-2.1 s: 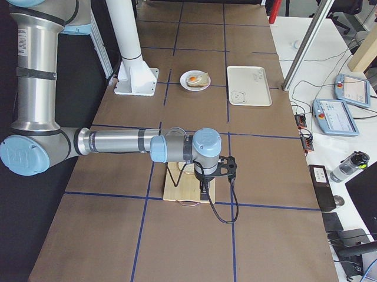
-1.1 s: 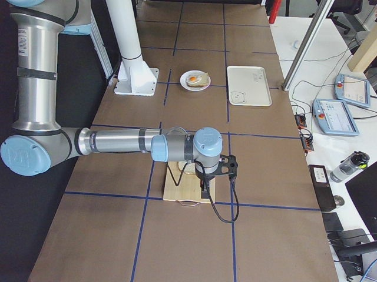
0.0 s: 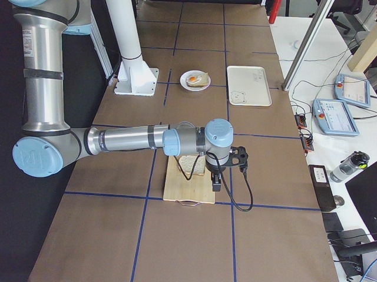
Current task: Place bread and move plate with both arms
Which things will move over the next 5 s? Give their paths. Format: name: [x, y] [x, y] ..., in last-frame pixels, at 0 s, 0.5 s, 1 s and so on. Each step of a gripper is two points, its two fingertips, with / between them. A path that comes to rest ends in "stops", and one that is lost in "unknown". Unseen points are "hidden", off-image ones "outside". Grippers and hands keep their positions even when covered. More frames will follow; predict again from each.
robot's right gripper: [214, 167]/[215, 188] [211, 164]/[211, 184] [203, 157]/[202, 175] [197, 157]/[196, 174] [195, 163]/[194, 177] [193, 168]/[192, 179] [192, 170]/[191, 180] [192, 170]/[191, 180] [192, 171]/[191, 179] [191, 175]/[191, 176] [192, 171]/[192, 172]

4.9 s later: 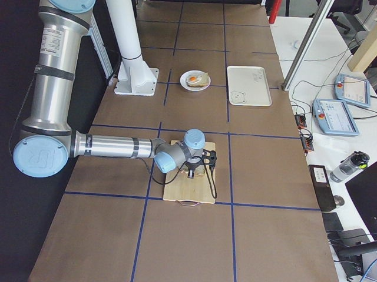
plain bread slice: [193, 164] [195, 153] [198, 139] [215, 98] [210, 78] [197, 72] [196, 75] stops
robot's left gripper: outside/[214, 0] outside/[214, 0] outside/[214, 0] outside/[214, 0] outside/[214, 0] outside/[214, 1] outside/[214, 1] outside/[214, 0] outside/[217, 3] [221, 14]/[221, 17] [218, 27]/[220, 27]
robot's right gripper: [191, 173]/[191, 174] [194, 164]/[193, 165] [202, 141]/[202, 142] [216, 95]/[216, 96] [204, 74]/[204, 75] [194, 75]/[194, 75] [194, 80]/[194, 80] [195, 79]/[195, 84] [206, 72]/[205, 85] [221, 81]/[221, 93] [223, 104]/[228, 115]

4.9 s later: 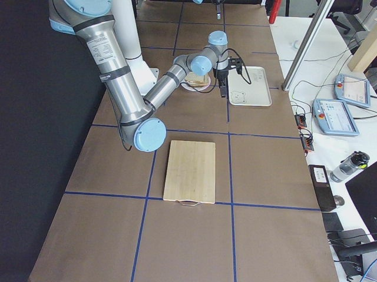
plain bread slice: [195, 76] [195, 76] [195, 76] [195, 76] [195, 76] [195, 76] [195, 76] [195, 76] [197, 76] [199, 75] [213, 74]
white round plate: [195, 80] [195, 80] [195, 80] [195, 80] [195, 80] [195, 80] [195, 80] [195, 80] [196, 80] [197, 79] [211, 77]
bread slice with fried egg: [197, 80] [197, 80] [197, 80] [197, 80] [197, 80] [197, 80] [197, 80] [197, 80] [198, 79] [199, 79] [213, 77]
robot's left gripper: [219, 24]/[220, 25] [215, 35]/[218, 34] [208, 47]/[211, 44] [199, 60]/[201, 59] [196, 70]/[198, 69] [197, 72]/[198, 72] [195, 75]/[197, 74] [194, 76]/[196, 76] [194, 76]/[195, 76] [194, 72]/[195, 72] [201, 68]/[202, 67]
robot's right gripper: [223, 96]/[227, 108] [220, 120]/[226, 133] [219, 136]/[225, 151] [217, 142]/[222, 160] [219, 143]/[224, 162] [221, 142]/[226, 160] [221, 143]/[226, 161] [221, 143]/[226, 162] [221, 144]/[226, 162] [220, 146]/[225, 165] [220, 149]/[225, 167]

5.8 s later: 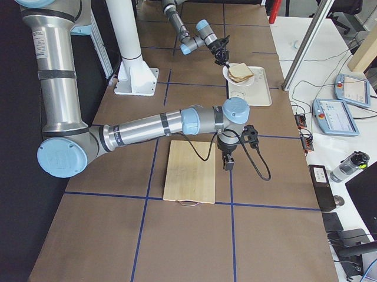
plain bread slice: [240, 71] [244, 74] [248, 76] [251, 79] stops
white round plate: [239, 75] [242, 77] [246, 79] [249, 82] stops
bread slice with fried egg: [240, 75] [244, 77] [247, 80] [251, 82] stops
robot's left gripper: [232, 70]/[233, 70] [243, 75]/[244, 75] [243, 76]/[244, 76] [234, 71]/[242, 66] [231, 54]/[238, 54] [231, 27]/[234, 33] [230, 5]/[229, 13] outside/[223, 4] outside/[217, 4] outside/[216, 1] outside
robot's right gripper: [221, 149]/[225, 168] [221, 149]/[226, 167] [221, 149]/[226, 167] [221, 149]/[226, 167] [221, 150]/[226, 168] [222, 158]/[226, 177] [216, 167]/[219, 186] [205, 169]/[205, 189] [200, 170]/[199, 190] stops

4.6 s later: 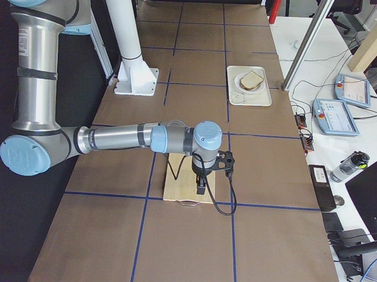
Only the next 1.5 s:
robot's right gripper: [200, 170]/[200, 191] [200, 171]/[200, 191] [198, 177]/[196, 197] [196, 180]/[194, 201]

